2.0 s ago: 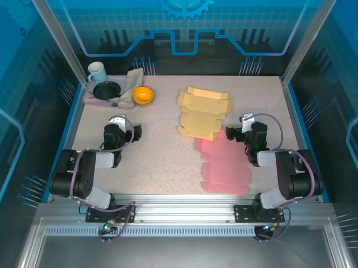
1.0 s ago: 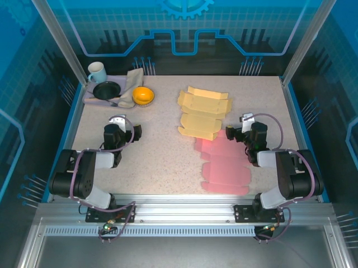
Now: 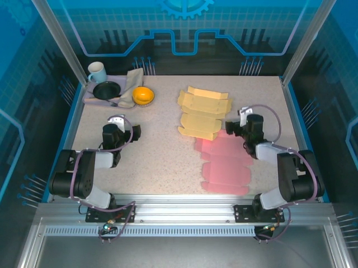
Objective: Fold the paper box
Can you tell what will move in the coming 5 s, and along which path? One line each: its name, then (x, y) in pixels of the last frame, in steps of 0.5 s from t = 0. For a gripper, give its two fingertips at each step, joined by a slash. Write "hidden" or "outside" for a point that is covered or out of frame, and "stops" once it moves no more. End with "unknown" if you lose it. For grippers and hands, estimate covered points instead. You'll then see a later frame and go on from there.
yellow paper box: (203, 112) (203, 112) (203, 112) (203, 112) (196, 112) (189, 113) (167, 141) (202, 146) (199, 145) (194, 141) (187, 123)
flat pink paper box: (227, 160) (227, 160) (227, 160) (227, 160) (228, 160) (228, 160) (228, 160) (260, 167) stops
robot's left gripper: (118, 126)/(136, 126) (110, 108)/(128, 101) (122, 120)/(137, 110) (128, 123)/(143, 115) (131, 126)/(146, 117) (127, 128)/(142, 119) (120, 132)/(135, 121) (121, 139)/(136, 128) (153, 136)/(167, 130) (173, 134)/(173, 134) (163, 109)/(163, 109)
robot's right gripper: (230, 122)/(249, 119) (225, 105)/(244, 107) (214, 127)/(225, 130) (212, 125)/(220, 127) (212, 126)/(213, 126) (204, 122)/(204, 122) (188, 147)/(188, 147) (222, 158)/(222, 158) (221, 154)/(221, 154) (217, 152)/(217, 152) (220, 111)/(232, 109)

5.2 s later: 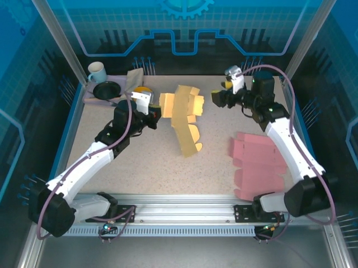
yellow paper box: (184, 116) (185, 123) (186, 128) (186, 129) (186, 130) (186, 136) (186, 145) (187, 153) stops
robot's left gripper: (160, 108)/(160, 108) (161, 113)/(161, 113) (161, 117)/(162, 117) (162, 117)/(162, 117) (162, 117)/(162, 118) (144, 105)/(156, 113) (152, 114)/(161, 125) (162, 123)/(168, 135) (166, 127)/(171, 139) (168, 127)/(174, 140) (173, 132)/(175, 135)
robot's right gripper: (212, 93)/(222, 85) (198, 100)/(199, 88) (203, 104)/(203, 93) (206, 107)/(206, 100) (204, 106)/(204, 106) (201, 106)/(201, 106) (192, 124)/(192, 124) stops

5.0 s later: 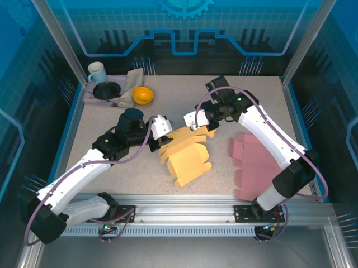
yellow paper box: (186, 152) (185, 149) (186, 142) (185, 141) (187, 143) (187, 143) (184, 143) (188, 143) (189, 141) (185, 140) (191, 141)
robot's left gripper: (173, 132)/(175, 135) (167, 122)/(173, 131) (141, 132)/(151, 133) (146, 136)/(155, 137) (159, 139)/(167, 142) (161, 137)/(169, 141) (153, 133)/(163, 138) (157, 133)/(166, 138) (164, 136)/(172, 141) (171, 138)/(172, 139) (159, 134)/(168, 139)
robot's right gripper: (194, 123)/(194, 123) (193, 122)/(193, 122) (198, 116)/(198, 116) (199, 116)/(199, 116) (199, 114)/(199, 114) (201, 116)/(201, 116) (202, 116)/(202, 116) (204, 114)/(204, 114) (204, 111)/(204, 111) (202, 112)/(202, 112) (204, 111)/(204, 111)

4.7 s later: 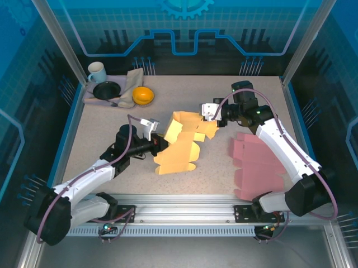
yellow paper box: (184, 140) (196, 142) (190, 145) (189, 148) (191, 149) (191, 149) (191, 149) (192, 148) (193, 148) stops
robot's left gripper: (170, 139)/(171, 139) (156, 132)/(167, 140) (149, 134)/(162, 139) (149, 141)/(160, 144) (155, 142)/(164, 145) (161, 141)/(169, 145) (163, 142)/(171, 146) (152, 129)/(163, 132) (156, 137)/(165, 139) (164, 138)/(171, 141) (169, 140)/(176, 143)
robot's right gripper: (202, 113)/(202, 113) (204, 109)/(204, 109) (194, 121)/(194, 121) (191, 122)/(191, 122) (193, 124)/(193, 124) (194, 124)/(194, 124) (194, 123)/(194, 123) (197, 123)/(197, 123) stops

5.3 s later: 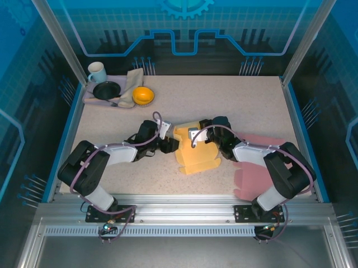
yellow paper box: (196, 146) (197, 146) (195, 145) (193, 146) (191, 145) (190, 145) (190, 145) (189, 145) (187, 144) (184, 143) (183, 142)
robot's left gripper: (172, 140)/(179, 143) (175, 140)/(182, 143) (174, 136)/(182, 139) (173, 132)/(179, 133) (173, 131)/(176, 132) (173, 130)/(176, 131) (173, 130)/(176, 132) (171, 132)/(176, 135) (171, 130)/(172, 131) (168, 130)/(174, 132) (160, 132)/(170, 135)
robot's right gripper: (200, 123)/(200, 123) (200, 124)/(200, 124) (199, 124)/(199, 124) (198, 125)/(198, 125) (196, 125)/(198, 117) (206, 110)/(213, 105) (202, 122)/(209, 118) (201, 124)/(209, 120) stops

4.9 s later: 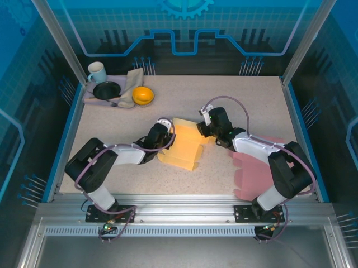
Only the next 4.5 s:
robot's left gripper: (161, 130)/(171, 134) (159, 132)/(169, 135) (167, 126)/(175, 128) (170, 126)/(171, 126) (169, 125)/(170, 125) stops
robot's right gripper: (200, 124)/(208, 121) (200, 125)/(207, 121) (200, 125)/(207, 121) (198, 125)/(205, 121) (198, 122)/(207, 119) (199, 123)/(208, 125) (192, 121)/(200, 124) (191, 122)/(199, 125) (193, 123)/(201, 126) (191, 133)/(197, 133)

